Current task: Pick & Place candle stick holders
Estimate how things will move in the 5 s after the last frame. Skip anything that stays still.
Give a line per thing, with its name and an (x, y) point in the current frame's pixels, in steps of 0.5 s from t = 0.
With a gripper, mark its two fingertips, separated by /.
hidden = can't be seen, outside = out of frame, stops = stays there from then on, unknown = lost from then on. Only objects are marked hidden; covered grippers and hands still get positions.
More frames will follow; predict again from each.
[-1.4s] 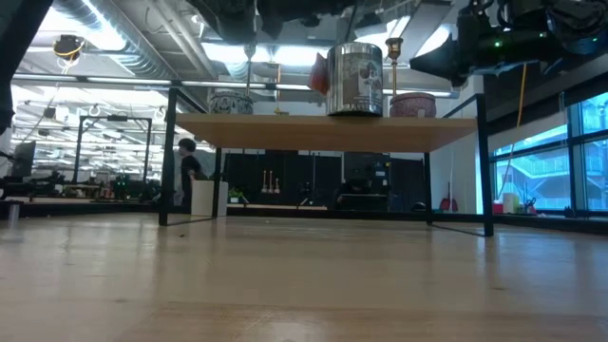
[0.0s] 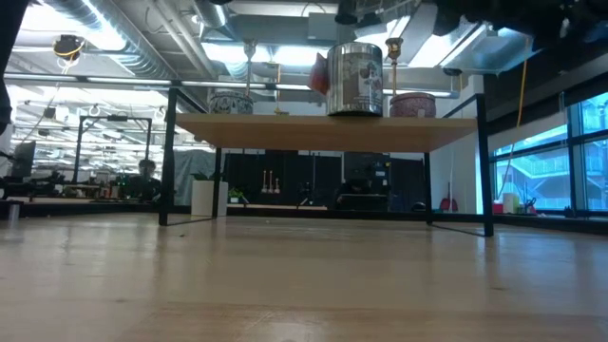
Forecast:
black candle snuffer: (350, 13) (357, 15) (365, 16) (370, 17) (371, 16) (371, 17) (371, 18) (382, 20) (394, 19) (400, 13) (401, 10)

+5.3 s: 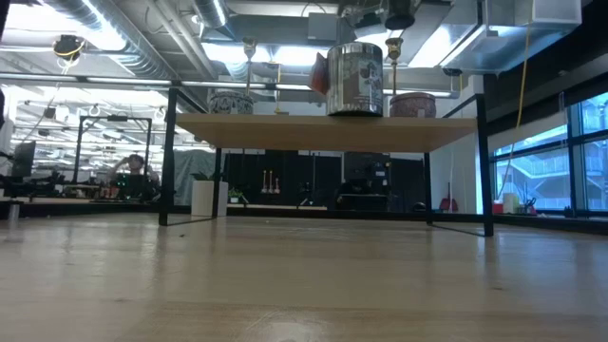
black candle snuffer: (400, 11) (395, 8) (390, 6) (398, 21) (425, 57) (457, 42) (470, 35) (469, 32) (468, 30) (464, 24) (457, 15)

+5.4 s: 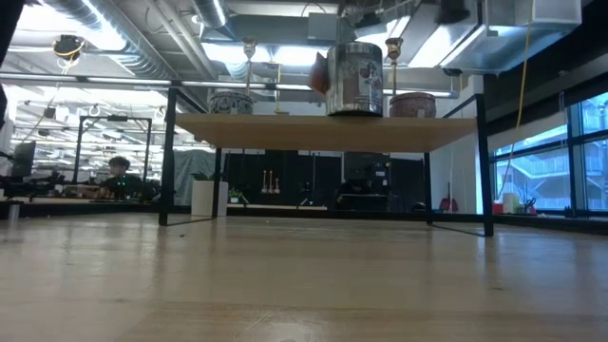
black candle snuffer: (452, 10) (371, 10) (338, 45) (328, 63) (321, 70) (322, 73) (326, 73) stops
robot's left gripper: outside outside (338, 2)/(338, 2) (337, 35)/(338, 34) (325, 48)/(325, 48) (329, 46)/(330, 46) (339, 49)/(339, 49) (341, 64)/(341, 63) (336, 64)/(336, 64) (335, 71)/(335, 71) (329, 67)/(330, 66)

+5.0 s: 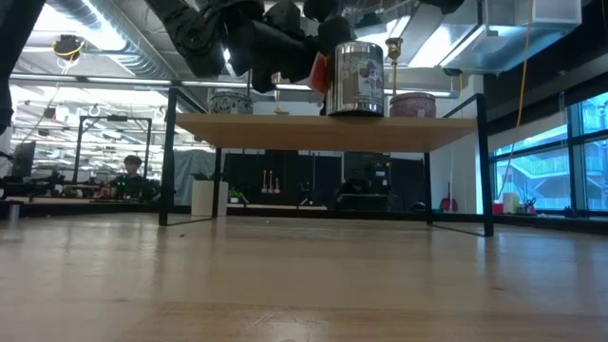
black candle snuffer: (330, 76) (330, 76) (330, 76) (331, 76) (332, 76) (332, 76) (332, 76) (332, 76) (332, 76) (333, 68) (333, 53)
robot's left gripper: (329, 67)/(329, 66) (330, 63)/(330, 63) (332, 73)/(333, 73) (331, 73)/(332, 73) (332, 75)/(333, 74) (334, 73)/(336, 73) (331, 75)/(333, 75) (332, 76)/(333, 76) (335, 66)/(336, 66) (335, 60)/(336, 60) (351, 43)/(352, 43)

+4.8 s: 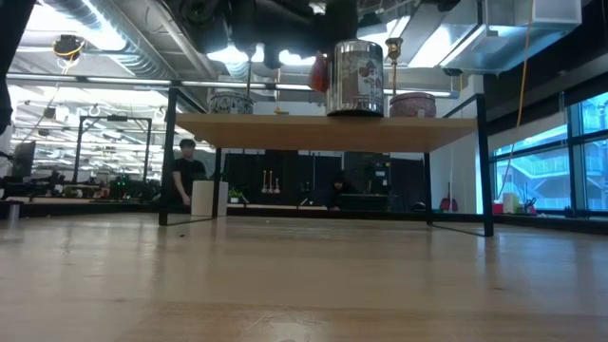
black candle snuffer: (335, 61) (330, 41) (324, 22) (318, 3) (359, 5) (397, 4) (403, 8) (399, 14) (401, 5) (408, 9) (404, 12)
robot's left gripper: (339, 46)/(340, 45) (352, 37)/(353, 37) outside outside outside outside outside outside outside outside outside

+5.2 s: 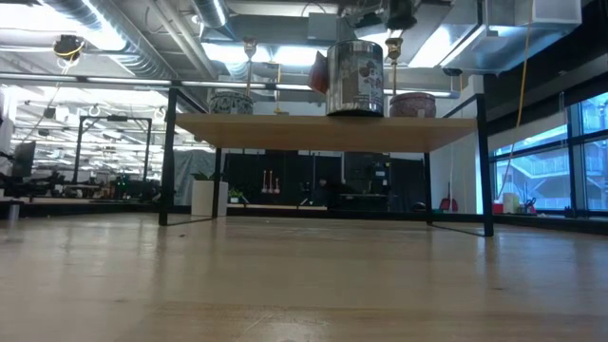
black candle snuffer: (400, 12) hidden hidden (351, 45) (351, 51) (347, 48) (338, 21) (316, 26) (315, 30) (313, 40) (307, 40)
robot's left gripper: outside outside outside outside outside outside outside (226, 31)/(225, 19) (223, 40)/(222, 26) (222, 37)/(220, 21) (222, 43)/(220, 26)
robot's right gripper: outside outside outside (343, 28)/(342, 29) (345, 19)/(344, 20) (340, 23)/(339, 23) outside outside outside outside outside

